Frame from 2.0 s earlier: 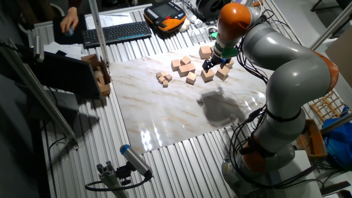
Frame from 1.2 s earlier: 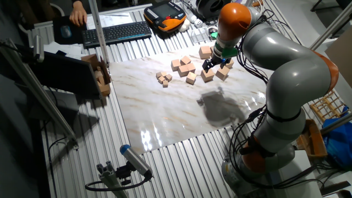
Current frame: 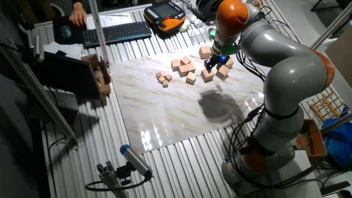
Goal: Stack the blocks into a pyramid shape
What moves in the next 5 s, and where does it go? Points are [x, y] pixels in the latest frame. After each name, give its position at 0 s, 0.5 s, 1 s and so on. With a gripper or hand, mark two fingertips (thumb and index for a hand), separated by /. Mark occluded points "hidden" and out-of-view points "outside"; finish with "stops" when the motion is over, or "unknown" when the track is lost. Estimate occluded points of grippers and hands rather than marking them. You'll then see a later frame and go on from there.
human hand: [86, 23]/[81, 25] [85, 13]/[81, 18] [83, 13]/[81, 17] [85, 15]/[83, 19] [84, 18]/[81, 22] [83, 22]/[79, 24] [81, 25]/[77, 27] stops
gripper: [209, 72]/[216, 70] [211, 71]/[213, 71] [212, 72]/[212, 72] [212, 72]/[212, 72] [212, 72]/[212, 72] [212, 71]/[212, 71] [212, 72]/[212, 72] [213, 72]/[213, 72] [218, 71]/[218, 71] [221, 74]/[221, 74] [221, 76]/[221, 76]

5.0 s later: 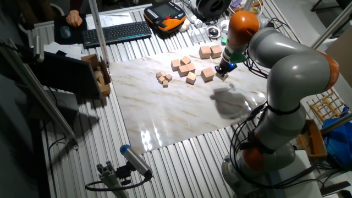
gripper: [221, 76]/[221, 76] [221, 76]/[221, 76] [221, 76]/[221, 76] [222, 76]/[222, 76] [224, 73]/[224, 73] [227, 72]/[227, 72] [228, 70]/[228, 70] stops

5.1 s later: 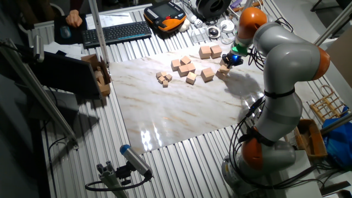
gripper: [227, 68]/[227, 68] [227, 68]/[227, 68] [227, 68]/[227, 68] [227, 68]/[227, 68] [224, 70]/[224, 70] [222, 69]/[226, 70] [220, 67]/[228, 71] stops

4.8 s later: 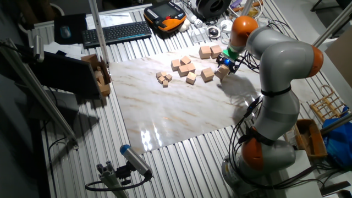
gripper: [218, 68]/[227, 74] [217, 66]/[228, 74] [217, 67]/[228, 74] [217, 68]/[228, 76] [218, 70]/[226, 76] [219, 70]/[225, 76] [218, 68]/[224, 74] [217, 68]/[222, 75] [216, 68]/[220, 75] stops

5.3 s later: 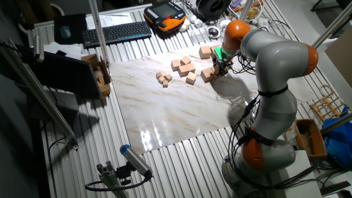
gripper: [213, 68]/[217, 75] [213, 69]/[217, 76] [213, 69]/[217, 76] [213, 69]/[217, 76] [213, 68]/[217, 77] [213, 65]/[220, 76] [218, 61]/[225, 72] [222, 60]/[229, 71] [226, 58]/[232, 69] stops

